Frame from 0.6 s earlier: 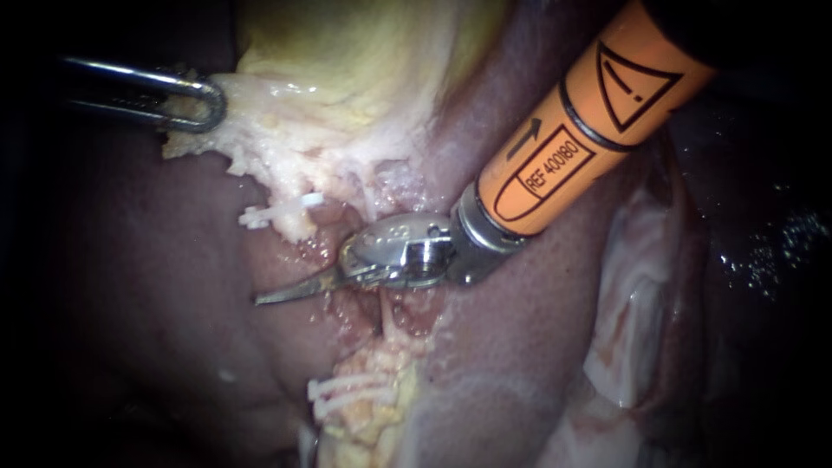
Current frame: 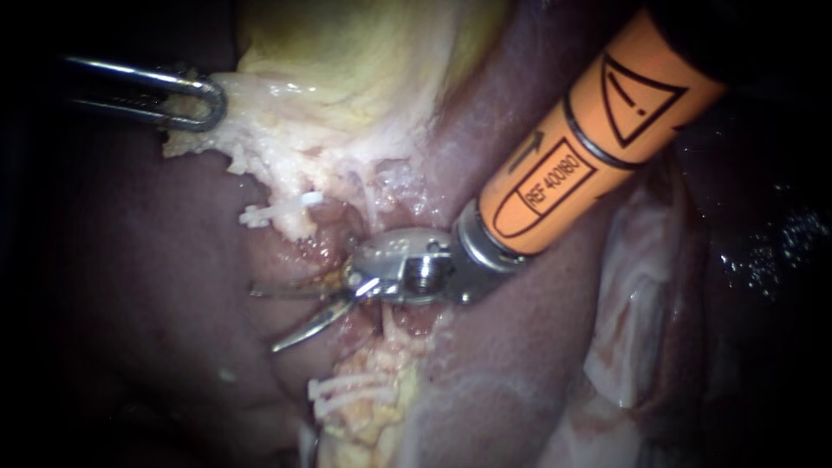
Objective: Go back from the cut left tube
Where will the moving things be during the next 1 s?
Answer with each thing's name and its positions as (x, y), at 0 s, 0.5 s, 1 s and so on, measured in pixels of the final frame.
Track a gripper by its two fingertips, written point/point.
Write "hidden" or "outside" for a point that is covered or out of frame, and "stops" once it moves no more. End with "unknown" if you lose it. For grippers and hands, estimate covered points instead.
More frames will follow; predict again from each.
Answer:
right gripper: (248, 290)/(272, 350) (422, 267)/(434, 337) (507, 237)/(516, 313)

